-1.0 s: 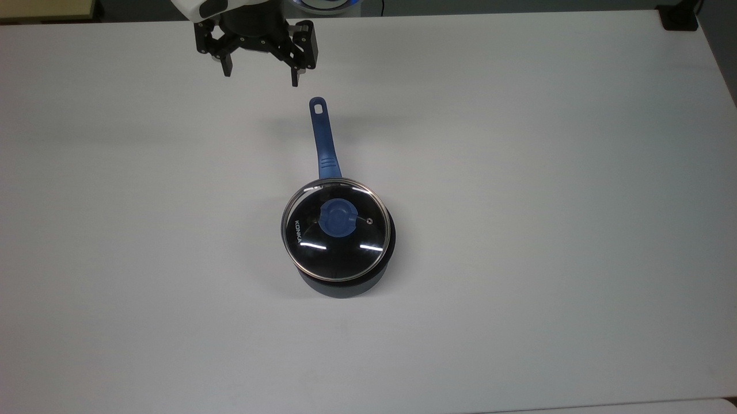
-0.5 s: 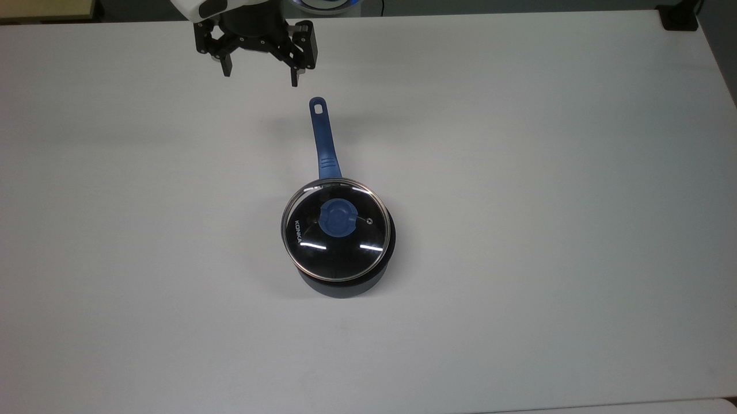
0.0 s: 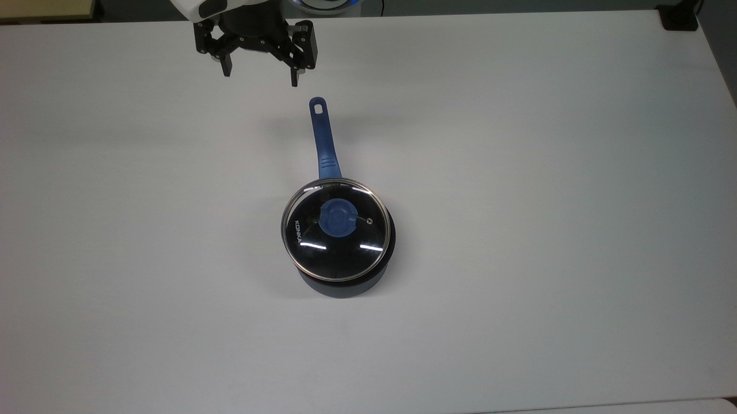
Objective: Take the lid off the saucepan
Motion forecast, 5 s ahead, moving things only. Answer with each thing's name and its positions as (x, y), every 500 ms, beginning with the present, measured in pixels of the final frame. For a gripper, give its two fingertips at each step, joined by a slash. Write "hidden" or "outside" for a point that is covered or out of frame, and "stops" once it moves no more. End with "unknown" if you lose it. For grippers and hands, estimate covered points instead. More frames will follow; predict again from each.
glass lid with blue knob: (336, 229) (336, 229) (336, 229) (336, 229) (336, 229) (334, 229) (316, 219) (241, 163) (201, 122) (225, 134) (253, 151)
robot gripper: (228, 75)/(295, 85) (235, 106)/(303, 114) (283, 170)/(347, 178) (306, 209)/(369, 217) (311, 220)/(364, 225) (313, 222)/(359, 227) (295, 214)/(341, 218) (219, 162)/(264, 164) (182, 122)/(221, 120) (208, 135)/(245, 131) (233, 149)/(271, 147)

